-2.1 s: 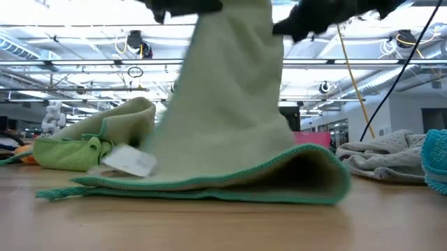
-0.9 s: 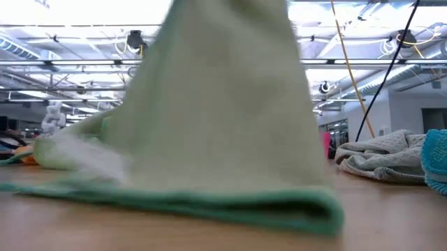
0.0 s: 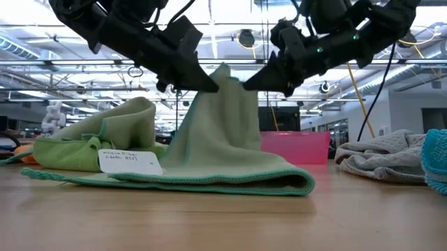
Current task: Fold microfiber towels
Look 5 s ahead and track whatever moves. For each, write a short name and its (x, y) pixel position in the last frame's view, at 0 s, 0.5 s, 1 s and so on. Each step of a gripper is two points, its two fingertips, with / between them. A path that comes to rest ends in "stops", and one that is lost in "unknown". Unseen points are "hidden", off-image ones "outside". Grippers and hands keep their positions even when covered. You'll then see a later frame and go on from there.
robot's left gripper: (218, 89)/(218, 89) (225, 82)/(225, 82) (225, 79)/(228, 75) (223, 84)/(223, 84) (218, 73)/(220, 70) (161, 99)/(160, 97) (165, 109)/(166, 112) (174, 120)/(172, 124) (177, 113)/(176, 113) (174, 99)/(174, 100) (174, 106)/(174, 106)
robot's right gripper: (243, 89)/(243, 89) (243, 94)/(243, 94) (243, 94)/(243, 94) (243, 94)/(243, 94) (246, 100)/(246, 100) (246, 100)/(246, 100) (246, 100)/(246, 100) (246, 100)/(246, 100) (246, 100)/(246, 101) (247, 101)/(247, 102) (245, 97)/(247, 100)

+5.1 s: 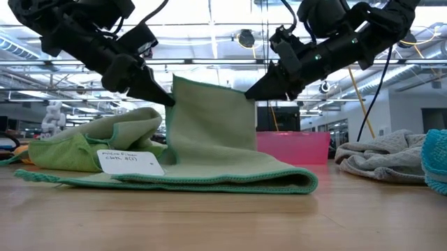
pale green towel with large handwritten label: (210, 149) (208, 153) (207, 156) (205, 158) (204, 161) (209, 163) (220, 171) (228, 176) (233, 176) (237, 176) (237, 176)
pale green towel with small tag: (112, 132) (112, 132) (112, 132) (112, 132) (112, 132) (110, 133) (99, 138) (89, 141) (93, 135) (103, 128) (102, 126)
lime green towel: (84, 153) (84, 153) (84, 153) (84, 153) (84, 153) (83, 154) (77, 158) stops
robot's left gripper: (175, 104)/(175, 104) (175, 104)/(175, 104) (176, 107)/(176, 107) (174, 110)/(174, 111) (173, 112)/(173, 112) (173, 115)/(173, 115) (162, 119)/(167, 120) (133, 153)/(136, 158) (149, 130)/(152, 130) (156, 100)/(160, 97) (150, 94)/(155, 94)
robot's right gripper: (245, 96)/(247, 98) (247, 77)/(250, 81) (240, 72)/(242, 78) (193, 109)/(194, 110) (212, 153)/(212, 153) (240, 191)/(240, 191) (258, 205)/(258, 205) (272, 217)/(272, 217) (254, 196)/(254, 196) (257, 138)/(257, 139) (245, 146)/(245, 148)

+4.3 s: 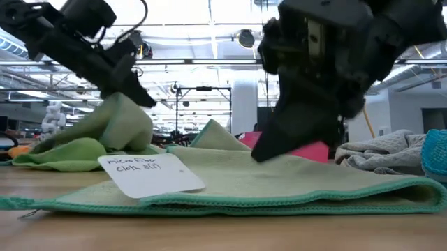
pale green towel with small tag: (103, 128) (103, 127) (102, 125) (103, 121) (108, 113) (105, 112) (105, 116) (108, 129) (107, 132) (93, 142) (82, 151)
robot's left gripper: (154, 105)/(157, 104) (153, 98)/(158, 97) (154, 98)/(159, 96) (164, 92)/(169, 85) (169, 78)/(175, 71) (167, 81)/(174, 69) (164, 91)/(173, 76) (168, 109)/(174, 97) (172, 122)/(178, 115) (190, 81)/(197, 68) (177, 91)/(183, 79)
robot's right gripper: (258, 158)/(258, 158) (251, 152)/(252, 151) (231, 84)/(234, 91) (250, 42)/(252, 52) (265, 28)/(266, 40) (276, 40)/(279, 51) (276, 44)/(281, 55) (277, 38)/(286, 60) (267, 40)/(276, 59) (249, 65)/(257, 80) (239, 79)/(249, 96)

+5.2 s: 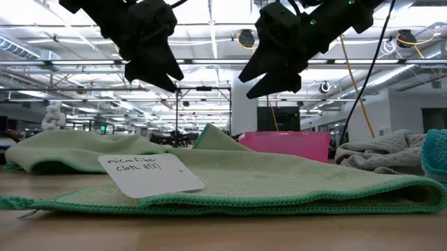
pale green towel with large handwritten label: (237, 176) (237, 176) (237, 176) (237, 176) (237, 176) (237, 176) (237, 176) (237, 175) (238, 174) (241, 170) (246, 169)
robot's left gripper: (176, 91)/(182, 80) (173, 95)/(179, 85) (147, 115)/(152, 112) (130, 138)/(134, 137) (104, 152)/(111, 153) (109, 139)/(115, 140) (112, 137)/(120, 136) (111, 136)/(119, 135) (118, 128)/(125, 125) (159, 109)/(164, 103) (175, 117)/(182, 111)
robot's right gripper: (240, 82)/(249, 97) (235, 91)/(242, 102) (219, 101)/(227, 114) (222, 107)/(228, 119) (224, 113)/(230, 121) (207, 130)/(212, 136) (209, 141)/(212, 145) (209, 136)/(209, 136) (211, 134)/(211, 135) (221, 111)/(221, 111) (234, 99)/(234, 99)

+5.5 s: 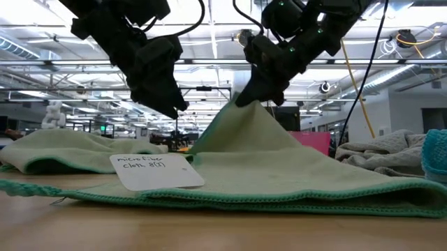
pale green towel with large handwritten label: (251, 169) (251, 168) (251, 167) (250, 165) (249, 163) (248, 162) (249, 163) (249, 164) (249, 164) (249, 163) (247, 160)
robot's left gripper: (178, 118)/(185, 110) (178, 118)/(185, 111) (178, 119)/(185, 110) (178, 117)/(185, 108) (181, 100)/(188, 85) (166, 94)/(171, 81) (172, 103)/(171, 96) (178, 133)/(178, 132) (166, 142)/(167, 138) (182, 125)/(181, 122) (189, 137)/(189, 138)
robot's right gripper: (238, 106)/(238, 106) (234, 102)/(234, 102) (233, 100)/(233, 101) (230, 97)/(230, 97) (230, 86)/(230, 86) (231, 88)/(231, 88) (233, 91)/(233, 91) stops

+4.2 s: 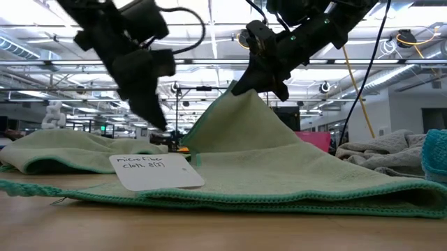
pale green towel with large handwritten label: (249, 164) (248, 162) (247, 159) (246, 158) (246, 158) (246, 158) (246, 159) (247, 160) (243, 169) (237, 173) (227, 172)
robot's left gripper: (165, 133)/(165, 127) (189, 121)/(188, 119) (190, 142)/(189, 143) (170, 90)/(170, 89) (170, 108)/(170, 108) (170, 133)/(172, 131) (183, 139)/(185, 138) (180, 133)/(181, 133) (176, 137)/(176, 137) (177, 135)/(178, 135) (172, 136)/(178, 136)
robot's right gripper: (233, 95)/(233, 95) (233, 94)/(233, 94) (233, 94)/(233, 94) (219, 59)/(219, 60) (223, 77)/(223, 77) (225, 81)/(225, 81) (226, 83)/(226, 83) (228, 88)/(229, 89) (236, 99)/(241, 105) (237, 96)/(244, 105) (256, 117)/(263, 127)

